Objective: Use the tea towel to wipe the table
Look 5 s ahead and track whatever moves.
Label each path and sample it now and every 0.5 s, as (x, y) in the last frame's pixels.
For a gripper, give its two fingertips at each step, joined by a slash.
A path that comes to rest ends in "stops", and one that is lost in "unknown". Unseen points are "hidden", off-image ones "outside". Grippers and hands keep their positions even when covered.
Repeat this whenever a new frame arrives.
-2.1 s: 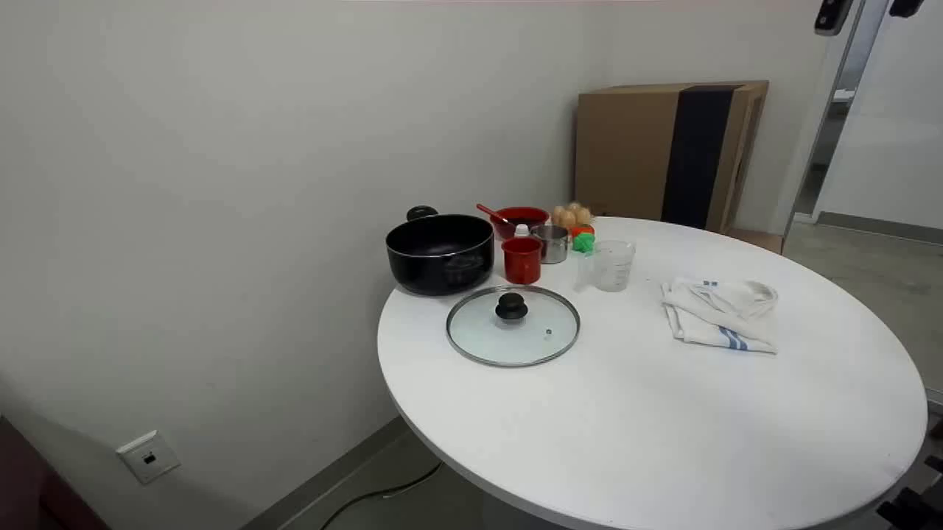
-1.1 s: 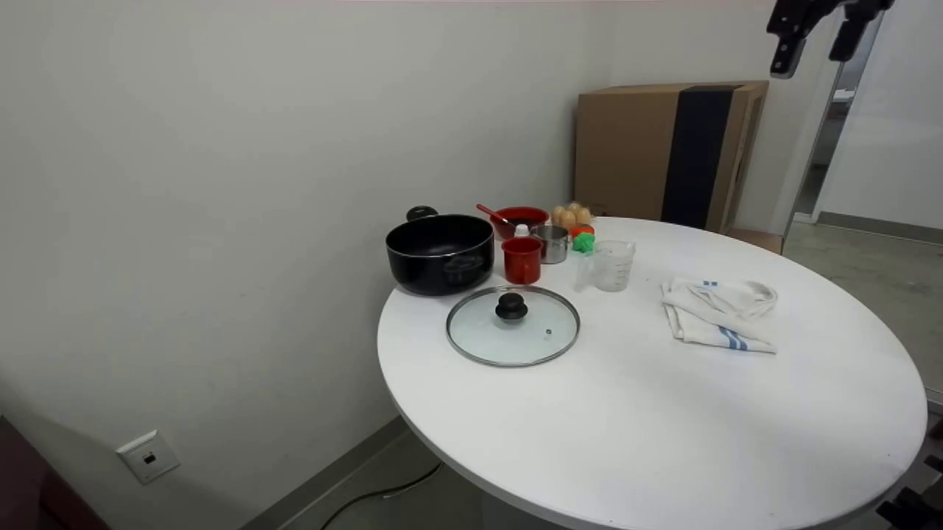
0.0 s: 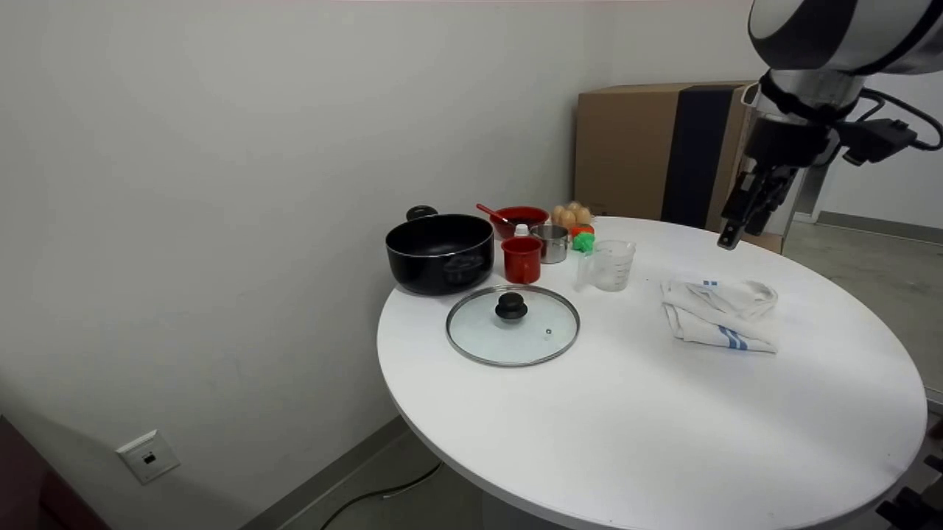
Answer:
white tea towel with blue stripes: (719, 314) (719, 314) (719, 314) (719, 314) (717, 313) (699, 318) (659, 355) (630, 399) (664, 369) (718, 334) (711, 342)
gripper: (752, 235)/(727, 249) (749, 237)/(731, 254) (706, 257)/(688, 278) (724, 271)/(705, 290) (744, 309)/(727, 325) (719, 321)/(714, 326) (669, 372)/(669, 372) (636, 423)/(636, 423) (678, 385)/(678, 385) (743, 344)/(743, 344) (799, 328)/(799, 328)

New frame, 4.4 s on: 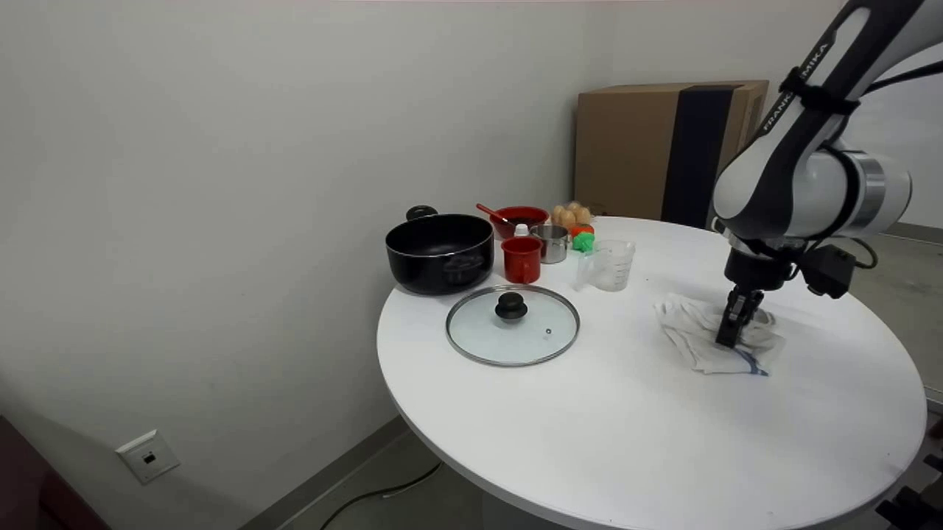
white tea towel with blue stripes: (719, 333) (712, 340) (705, 348) (675, 383) (661, 434) (686, 444) (756, 407) (827, 370) (807, 351) (736, 350) (660, 360)
gripper: (730, 351)/(730, 351) (796, 327)/(796, 327) (756, 350)/(756, 350) (682, 404)/(682, 404) (660, 496)/(660, 496) (701, 449)/(701, 449) (795, 410)/(795, 410) (859, 376)/(859, 376) (830, 364)/(830, 364) (742, 353)/(742, 353) (665, 367)/(665, 367)

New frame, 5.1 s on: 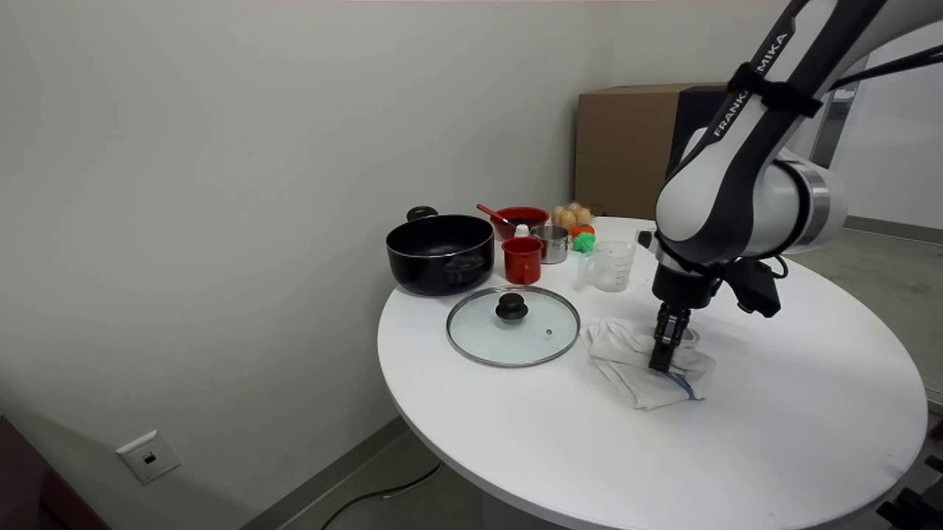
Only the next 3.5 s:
white tea towel with blue stripes: (650, 361) (678, 344) (707, 328) (703, 329) (654, 371) (632, 394) (649, 377) (666, 360)
gripper: (659, 371)/(659, 371) (670, 363)/(670, 363) (727, 332)/(727, 332) (715, 337)/(715, 337) (662, 382)/(662, 382) (630, 427)/(630, 427) (675, 385)/(675, 385) (696, 346)/(692, 359)

